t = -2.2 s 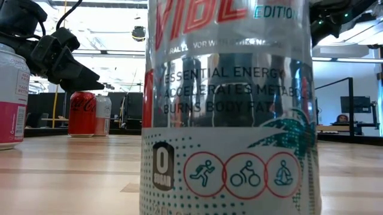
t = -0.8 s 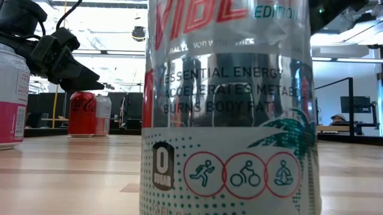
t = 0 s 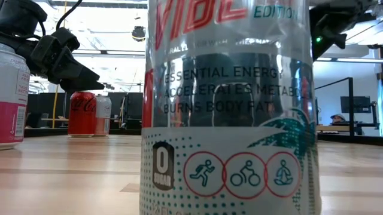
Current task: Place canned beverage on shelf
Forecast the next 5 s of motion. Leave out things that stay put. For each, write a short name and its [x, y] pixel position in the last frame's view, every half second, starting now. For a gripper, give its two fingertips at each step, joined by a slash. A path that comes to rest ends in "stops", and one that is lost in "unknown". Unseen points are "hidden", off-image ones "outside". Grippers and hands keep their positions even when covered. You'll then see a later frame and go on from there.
robot's right gripper: [256, 102]/[256, 102] [257, 107]/[257, 107] [263, 114]/[263, 114] [266, 121]/[266, 121] [273, 115]/[273, 115] [279, 115]/[279, 115] [278, 114]/[278, 114] [271, 107]/[271, 107] [282, 102]/[282, 102] stops

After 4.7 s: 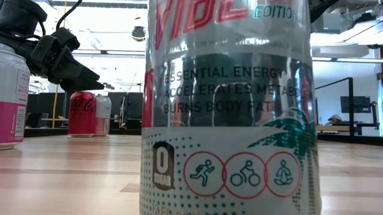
robot's right gripper: [279, 100]/[279, 100] [281, 100]/[282, 100] [282, 100]/[282, 100] [277, 100]/[277, 100] [277, 99]/[277, 99] [277, 98]/[277, 98] [277, 98]/[277, 98] [275, 98]/[275, 98] [265, 90]/[265, 90] [265, 62]/[266, 62] [265, 31]/[265, 31]

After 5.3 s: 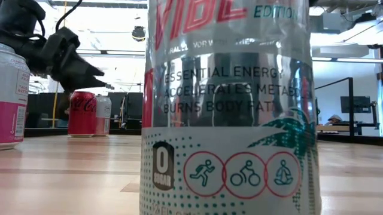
red Coca-Cola can: [83, 114] [83, 114] [83, 114] [83, 114] [83, 114] [86, 114] [87, 114] [78, 107] [105, 88] hidden hidden
robot's left gripper: [105, 83]/[104, 73] [110, 60]/[110, 41] [90, 65]/[99, 66] [87, 79]/[96, 80] [84, 93]/[93, 93] [82, 102]/[92, 101] [78, 105]/[86, 105] [82, 92]/[88, 87] [108, 73]/[112, 66] [176, 40]/[180, 31] [227, 56]/[232, 50]
robot's right gripper: [259, 31]/[260, 32] [252, 38]/[252, 38] [246, 40]/[246, 41] [250, 43]/[250, 43] [251, 47]/[251, 48] [250, 49]/[250, 49] [249, 49]/[249, 49] [249, 50]/[249, 50] [249, 50]/[249, 50] [250, 37]/[250, 37] [270, 20]/[270, 20]

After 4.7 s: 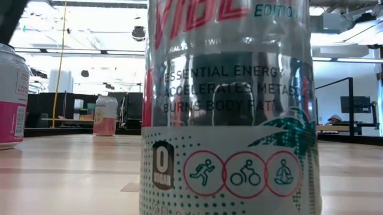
robot's left gripper: [205, 32]/[209, 23] [227, 76]/[233, 72] [228, 85]/[233, 83] [227, 86]/[233, 83] [224, 77]/[231, 75] [204, 46]/[210, 39] [150, 18]/[154, 5] [115, 27]/[113, 8] [108, 59]/[103, 45] [107, 71]/[101, 59] [106, 73]/[101, 62]
robot's right gripper: [261, 29]/[261, 29] [273, 23]/[273, 23] [273, 30]/[273, 30] [274, 30]/[274, 30] [274, 30]/[274, 30] [274, 30]/[274, 30] [264, 30]/[264, 30] [245, 48]/[245, 48] [227, 60]/[227, 60] [223, 58]/[224, 58] [219, 59]/[227, 62]

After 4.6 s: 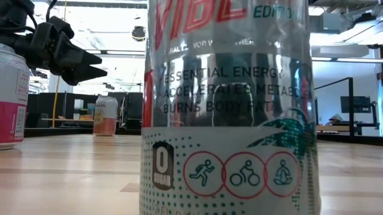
robot's right gripper: [221, 59]/[224, 59] [219, 60]/[229, 64] [218, 81]/[232, 84] [215, 77]/[230, 81] [216, 78]/[231, 81] [215, 81]/[231, 83] [213, 90]/[229, 92] [222, 93]/[237, 92] [233, 98]/[246, 95] [236, 85]/[250, 83] [235, 71]/[249, 71]

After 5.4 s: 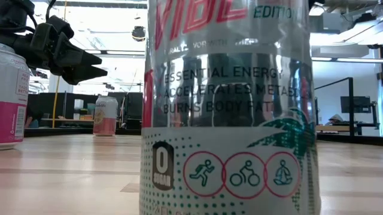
robot's right gripper: [257, 79]/[261, 78] [262, 98]/[262, 98] [258, 99]/[258, 99] [255, 97]/[255, 97] [256, 97]/[257, 97] [255, 95]/[255, 95] [253, 93]/[253, 93] [253, 94]/[253, 94] [251, 100]/[251, 100] [250, 91]/[250, 91] [240, 43]/[240, 43]

